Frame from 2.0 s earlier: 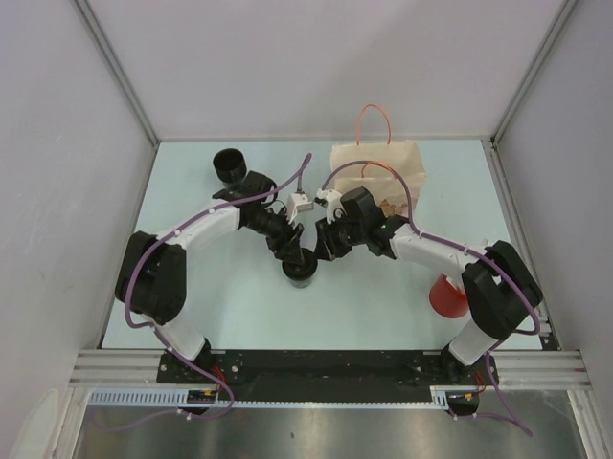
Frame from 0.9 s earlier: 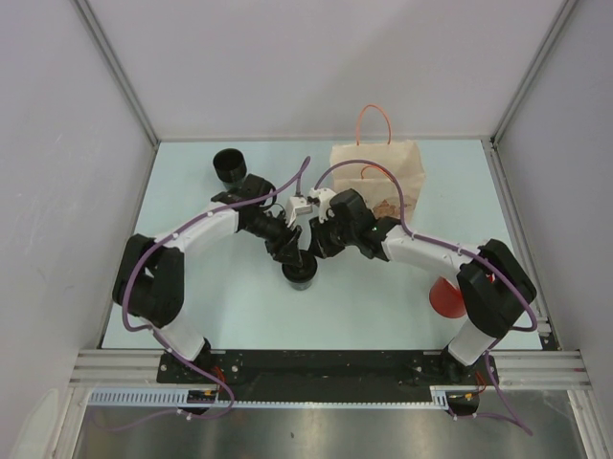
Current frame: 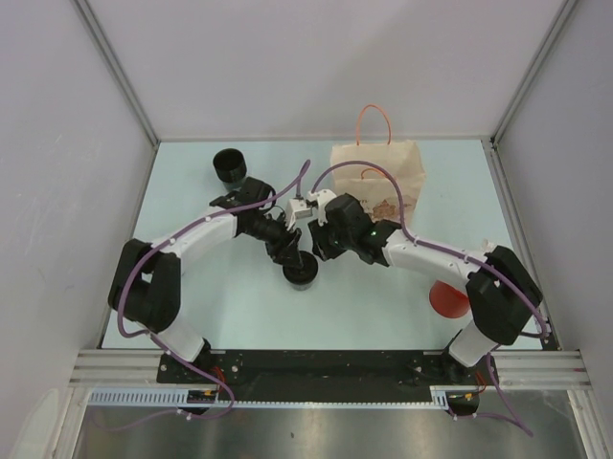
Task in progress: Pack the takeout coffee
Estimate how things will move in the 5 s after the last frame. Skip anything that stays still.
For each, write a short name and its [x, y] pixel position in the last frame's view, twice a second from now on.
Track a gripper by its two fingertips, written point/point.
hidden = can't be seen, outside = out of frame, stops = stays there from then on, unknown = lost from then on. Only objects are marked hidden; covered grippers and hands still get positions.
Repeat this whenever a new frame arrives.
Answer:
robot's left gripper: [299, 256]/[303, 266] [300, 255]/[306, 270] [300, 237]/[309, 259] [291, 228]/[300, 251] [295, 236]/[302, 266] [301, 262]/[307, 289] [304, 263]/[310, 283] [306, 271]/[309, 282] [300, 272]/[303, 283] [300, 276]/[301, 278] [298, 270]/[298, 271]
robot's right gripper: [313, 252]/[319, 248] [320, 258]/[335, 241] [315, 242]/[326, 220] [322, 248]/[331, 225] [353, 245]/[366, 215] [374, 255]/[386, 224] [373, 259]/[383, 227] [373, 260]/[383, 228] [373, 260]/[383, 228] [372, 260]/[383, 229] [365, 264]/[374, 232]

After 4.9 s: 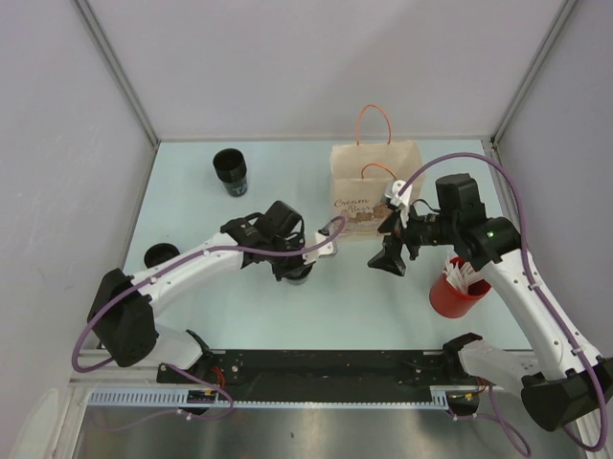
black lidded coffee cup: [297, 265] [303, 264] [305, 272] [305, 284] [306, 288] stops
robot's left gripper: [299, 273]/[299, 274] [299, 267]/[299, 268] [297, 285]/[296, 286] [296, 297]/[295, 298] [299, 296]/[294, 303] [311, 278]/[299, 298] [302, 249]/[299, 282] [300, 257]/[302, 282] [296, 255]/[300, 279] [295, 264]/[302, 281] [301, 268]/[308, 284]
robot's right gripper: [368, 263]/[377, 231] [367, 261]/[377, 230] [372, 257]/[383, 227] [374, 257]/[385, 228] [374, 258]/[385, 229] [369, 259]/[379, 232] [343, 271]/[352, 252] [330, 275]/[341, 262] [334, 276]/[346, 262] stops

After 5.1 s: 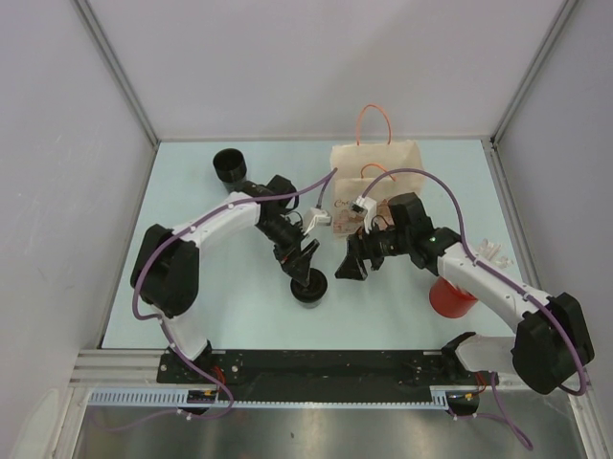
robot's right gripper: [336, 274]/[348, 259] [336, 274]/[348, 258] [335, 274]/[346, 259] [330, 279]/[339, 267] [325, 276]/[331, 271] [326, 275]/[330, 272] stops

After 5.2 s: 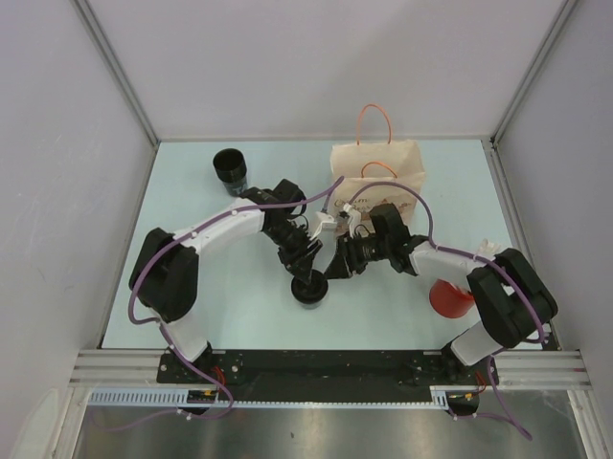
robot's right gripper: [324, 277]/[329, 273] [331, 289]/[334, 287] [332, 280]/[335, 280] [326, 286]/[327, 286] [326, 286]/[327, 287] [326, 288]/[327, 288] [326, 284]/[328, 285] [325, 276]/[327, 277] stops

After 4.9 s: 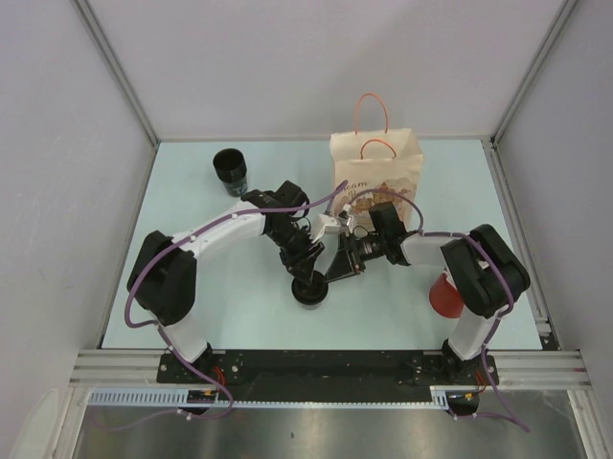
black lidded coffee cup: [309, 289] [310, 290] [308, 290] [308, 288] [302, 281] [292, 263] [291, 247] [292, 239] stops
robot's left gripper: [307, 275]/[310, 283] [308, 275]/[311, 283] [305, 275]/[308, 282] [302, 273]/[307, 279] [297, 266]/[302, 271] [285, 251]/[291, 254] [286, 230]/[292, 232] [285, 224]/[291, 226] [280, 221]/[290, 224] [277, 210]/[295, 216] [254, 184]/[274, 198]
robot's right gripper: [323, 279]/[326, 279] [329, 269]/[333, 266] [347, 289]/[352, 280] [354, 286]/[358, 272] [355, 285]/[359, 270] [355, 285]/[360, 268] [355, 285]/[361, 266] [356, 287]/[362, 264] [356, 287]/[362, 263] stops

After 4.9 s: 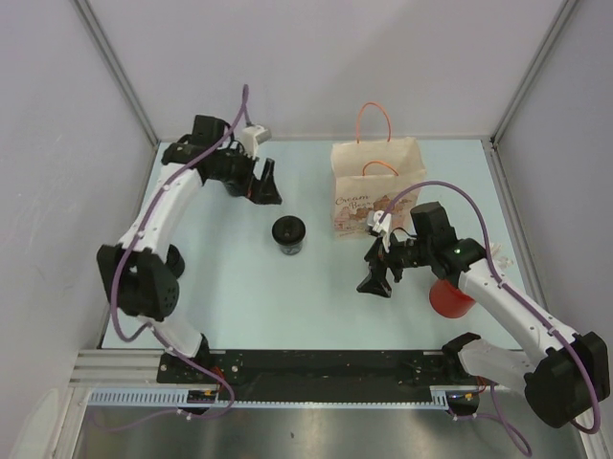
robot's left gripper: [261, 189]/[281, 200] [212, 191]/[240, 208] [164, 195]/[198, 202] [165, 198]/[198, 203] stops
robot's right gripper: [357, 288]/[364, 259] [331, 274]/[335, 242] [280, 220]/[286, 196] [283, 247]/[285, 231] [283, 245]/[286, 233] [280, 246]/[282, 234] [279, 236]/[285, 227] [277, 240]/[283, 234] [278, 231]/[283, 225] [281, 232]/[286, 226] [282, 236]/[286, 231]

